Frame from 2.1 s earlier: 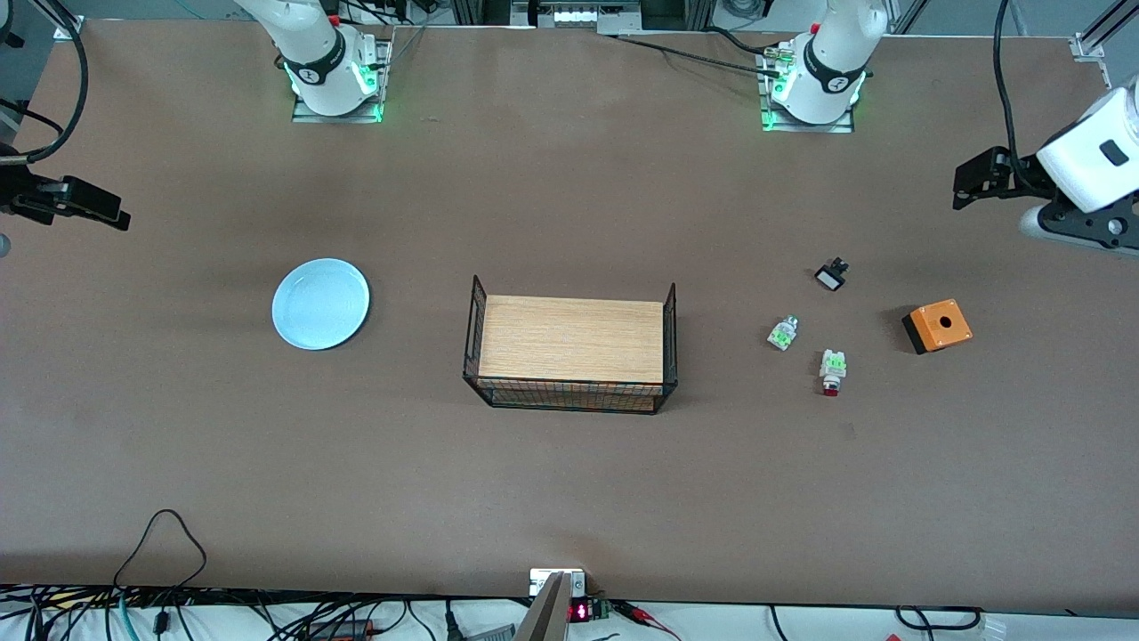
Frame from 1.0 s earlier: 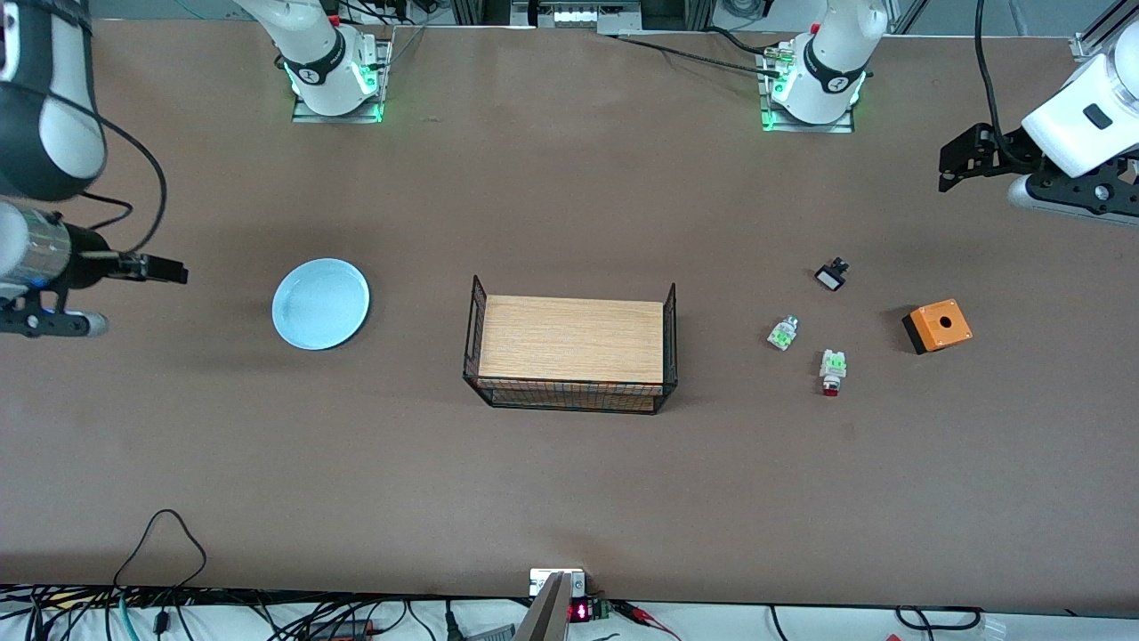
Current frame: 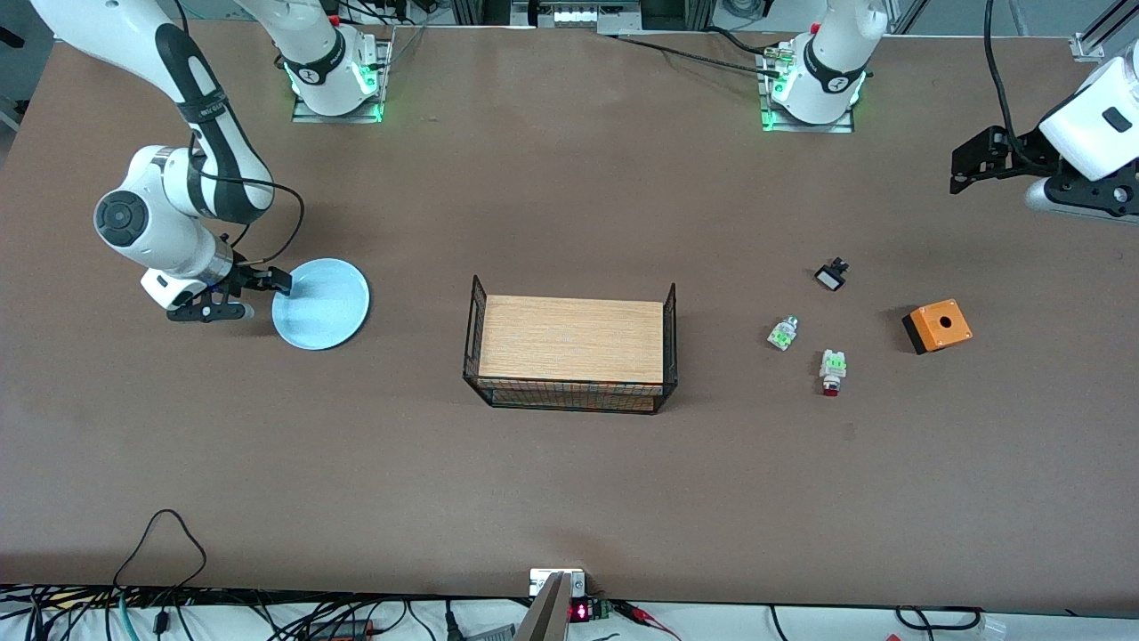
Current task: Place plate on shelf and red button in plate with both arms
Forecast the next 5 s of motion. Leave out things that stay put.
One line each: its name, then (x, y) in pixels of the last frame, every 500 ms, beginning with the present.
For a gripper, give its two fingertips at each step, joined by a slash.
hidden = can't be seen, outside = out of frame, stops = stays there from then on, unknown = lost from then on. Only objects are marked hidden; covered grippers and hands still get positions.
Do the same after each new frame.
light blue plate: (320, 303) (320, 303) (320, 292) (314, 279) (309, 267) (355, 252) (458, 233) (525, 261) (557, 281) (567, 290) (563, 306)
robot's right gripper: (240, 293)/(285, 291) (255, 292)/(286, 291) (273, 293)/(282, 292) (269, 281)/(272, 281) (254, 257)/(255, 257) (287, 226)/(289, 226) (412, 184)/(413, 184) (484, 218)/(484, 219) (526, 228)/(527, 229) (532, 242)/(533, 243) (530, 258)/(531, 260)

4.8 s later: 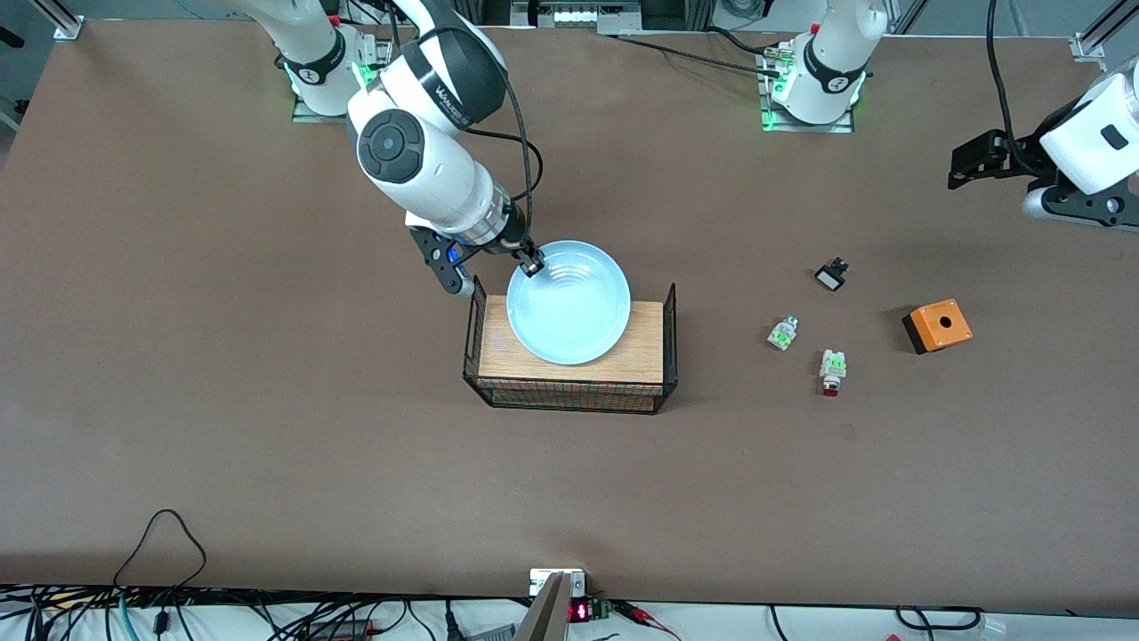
light blue plate: (568, 303) (557, 312) (559, 317) (561, 324) stops
red push button with white-green body: (833, 372) (833, 372) (833, 372) (833, 372) (833, 372) (833, 372) (833, 368) (831, 345) (829, 326) hidden hidden
robot's left gripper: (953, 182)/(1026, 193) (956, 189)/(1029, 199) (940, 264)/(1005, 271) (896, 319)/(953, 326) (858, 358)/(909, 365) (811, 369)/(857, 378) (820, 366)/(840, 371) (861, 345)/(885, 350) (793, 301)/(821, 311) (623, 299)/(651, 307) (564, 316)/(588, 320)
robot's right gripper: (534, 254)/(535, 255) (525, 265)/(526, 266) (528, 271)/(529, 273) (525, 272)/(530, 279) (502, 267)/(528, 301) (421, 237)/(460, 275) (244, 259)/(298, 285) (70, 275)/(135, 283) (47, 239)/(114, 245) (63, 223)/(128, 228) (67, 220)/(133, 224)

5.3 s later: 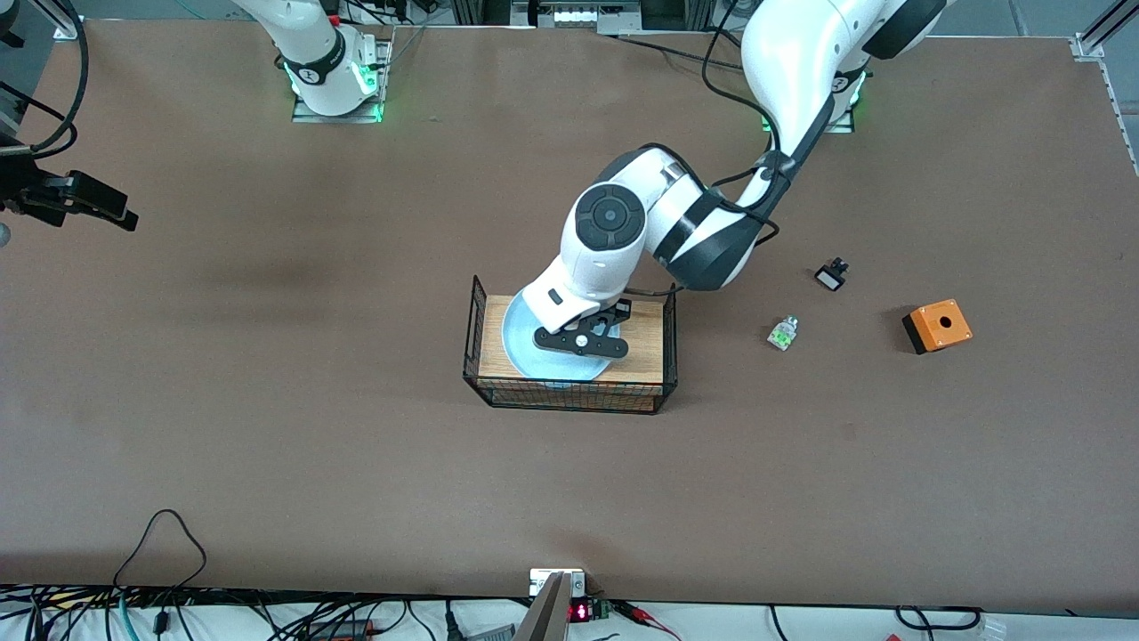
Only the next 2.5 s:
robot's left gripper: (565, 318)/(588, 322) (557, 322)/(600, 328) (680, 306)/(746, 302) (848, 302)/(920, 295) (916, 249)/(986, 250) (928, 237)/(999, 238)

